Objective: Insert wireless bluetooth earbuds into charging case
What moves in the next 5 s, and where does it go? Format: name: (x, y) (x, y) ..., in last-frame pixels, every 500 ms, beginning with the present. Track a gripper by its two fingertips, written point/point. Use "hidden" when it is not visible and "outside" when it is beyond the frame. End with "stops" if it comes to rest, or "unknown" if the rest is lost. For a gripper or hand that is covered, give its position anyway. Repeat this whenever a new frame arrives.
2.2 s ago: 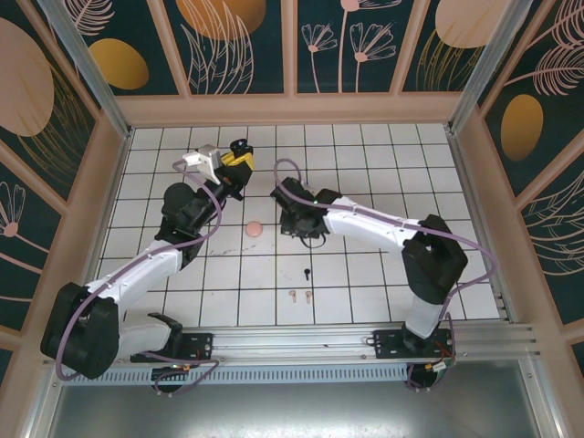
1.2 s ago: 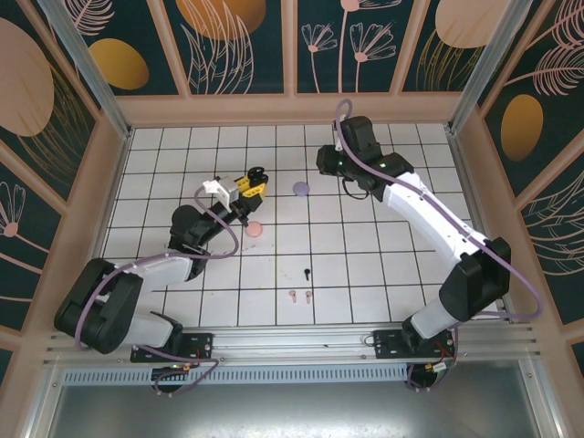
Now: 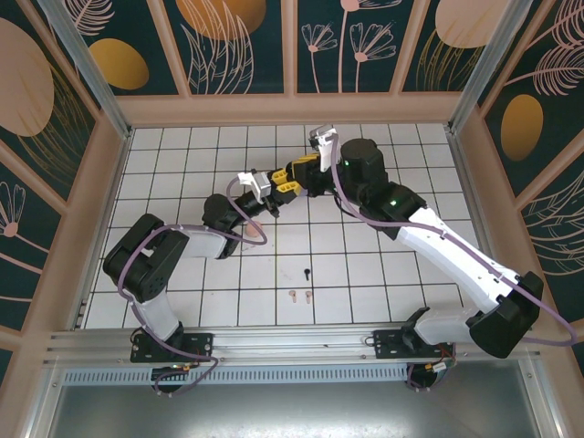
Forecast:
black charging case: (294, 172) (295, 171) (295, 169) (296, 167) (296, 169) (288, 177) (274, 186) (263, 191) stops
black earbud: hidden hidden hidden hidden hidden (287, 181) (272, 189) (262, 194) stops
robot's left gripper: (298, 173)/(301, 178) (299, 171)/(302, 176) (300, 172)/(303, 177) (301, 170)/(304, 176) (298, 170)/(301, 175) (291, 181)/(294, 185) (276, 190)/(279, 195) (264, 192)/(268, 197) stops
robot's right gripper: (294, 161)/(299, 159) (293, 161)/(298, 158) (293, 163)/(298, 160) (291, 168)/(297, 164) (292, 155)/(315, 146) (322, 170)/(344, 170) (313, 239)/(332, 241) (305, 265)/(321, 265) (301, 268)/(313, 267) stops

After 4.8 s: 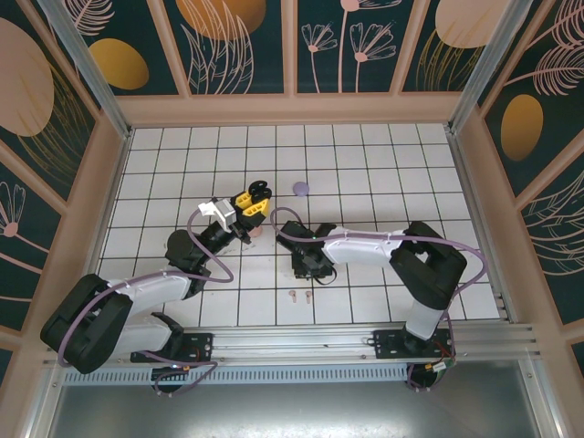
black charging case: (260, 190) (261, 191) (262, 191) (268, 191) (276, 189) (286, 178) (287, 175) stops
black earbud: (259, 193) (259, 194) (260, 194) (266, 194) (274, 193) (284, 182) (286, 179) stops
robot's left gripper: (262, 193)/(266, 198) (263, 193)/(267, 198) (264, 193)/(268, 198) (268, 191)/(272, 196) (278, 192)/(281, 197) (289, 179)/(293, 184) stops
robot's right gripper: (302, 271)/(311, 270) (305, 270)/(310, 270) (307, 255)/(312, 255) (323, 213)/(328, 213) (311, 169)/(316, 169) (297, 162)/(302, 161) (295, 161)/(300, 160) (292, 164)/(297, 163) (293, 167)/(298, 165) (292, 171)/(297, 169) (290, 169)/(302, 166)

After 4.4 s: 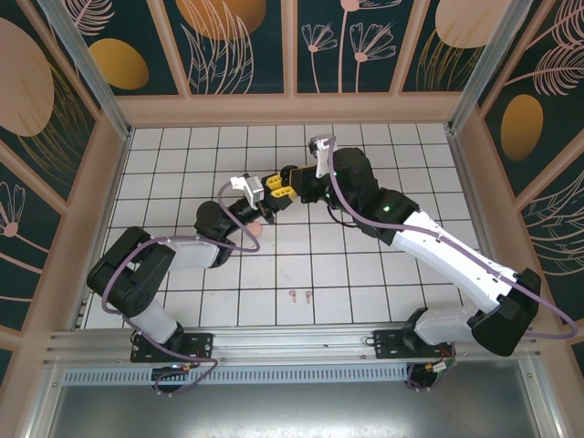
black charging case: (290, 174) (291, 175) (292, 175) (294, 177) (296, 182) (299, 190) (300, 191) (301, 193) (304, 197) (304, 202) (302, 208)
robot's left gripper: (293, 178)/(297, 183) (293, 177)/(296, 182) (294, 177)/(297, 182) (296, 179)/(299, 185) (299, 187)/(302, 192) (302, 192)/(305, 197) (302, 190)/(304, 195) (305, 184)/(308, 186) (305, 201)/(308, 199) (306, 207)/(308, 204) (304, 210)/(308, 206)
robot's right gripper: (293, 170)/(297, 169) (291, 169)/(300, 167) (288, 166)/(310, 162) (304, 144)/(321, 142) (295, 154)/(297, 153) (296, 171)/(296, 171) (326, 174)/(328, 174) (337, 193)/(347, 194) (333, 190)/(345, 192) (336, 189)/(349, 190) (335, 187)/(350, 190)

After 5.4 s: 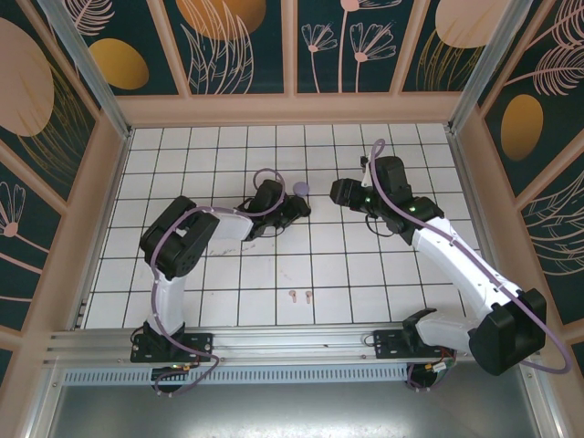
pink charging case: hidden (254, 229) (254, 229) (254, 229) (254, 229) (254, 229) (254, 228) (255, 228) (255, 227) hidden (308, 187)
robot's left gripper: (299, 211)/(306, 205) (290, 193)/(299, 187) (250, 165)/(268, 157) (203, 174)/(230, 159) (173, 183)/(195, 161) (165, 191)/(186, 167) (165, 194)/(184, 170) (168, 202)/(184, 176) (174, 202)/(189, 177) (202, 188)/(215, 171) (253, 196)/(265, 187)
robot's right gripper: (334, 187)/(351, 190) (332, 187)/(350, 190) (301, 210)/(320, 210) (265, 220)/(285, 218) (246, 225)/(268, 221) (243, 226)/(264, 221) (244, 229)/(264, 225) (247, 227)/(261, 224) (252, 226)/(266, 224) (270, 192)/(284, 193) (304, 179)/(317, 184)

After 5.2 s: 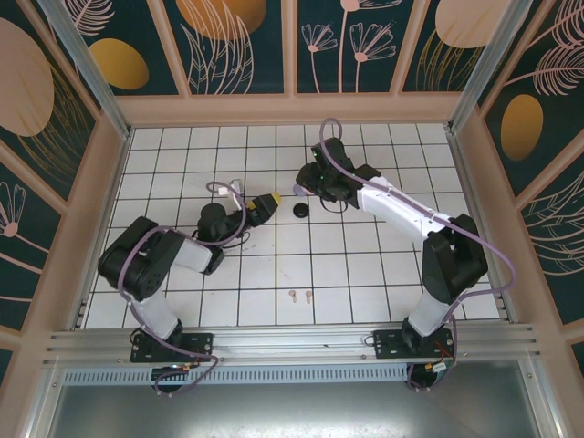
pink charging case: (308, 187) (300, 188) (297, 188) (296, 188) (295, 188) (295, 188) (292, 188) (299, 182) (307, 188) stops
robot's left gripper: (268, 200)/(278, 195) (286, 197)/(294, 195) (289, 191)/(296, 190) (289, 190)/(294, 188) (292, 188)/(295, 186) (294, 187)/(296, 187) (291, 190)/(292, 189) (297, 182)/(298, 183) (304, 188)/(305, 189) stops
robot's right gripper: (303, 177)/(316, 183) (295, 178)/(306, 185) (288, 179)/(300, 186) (287, 179)/(299, 186) (288, 178)/(299, 186) (290, 177)/(301, 186) (306, 154)/(322, 169) (336, 178)/(352, 187) (317, 188)/(332, 186) (308, 189)/(323, 187) (325, 187)/(338, 187)

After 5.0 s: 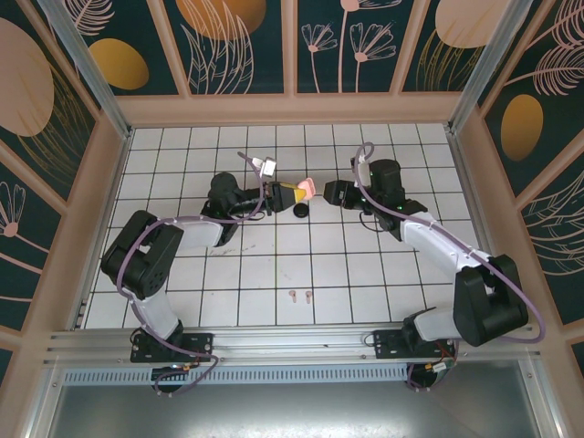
pink charging case: (306, 189) (307, 190) (307, 190) (307, 190) (308, 189) (309, 188) (314, 190) (318, 192) (305, 199) (299, 199) (298, 199)
robot's left gripper: (304, 189)/(305, 191) (305, 191)/(305, 192) (305, 191)/(305, 192) (305, 191)/(305, 193) (305, 192)/(306, 193) (304, 190)/(306, 193) (291, 176)/(297, 181) (294, 180)/(301, 189) (294, 196)/(299, 203) (295, 199)/(299, 206) (297, 201)/(299, 205)
robot's right gripper: (325, 187)/(338, 187) (319, 190)/(329, 188) (315, 193)/(323, 191) (312, 194)/(319, 193) (313, 191)/(316, 191) (314, 190)/(314, 190) (323, 190)/(323, 190) (327, 190)/(327, 190) (312, 195)/(313, 195) (305, 195)/(306, 195) (305, 195)/(305, 194)

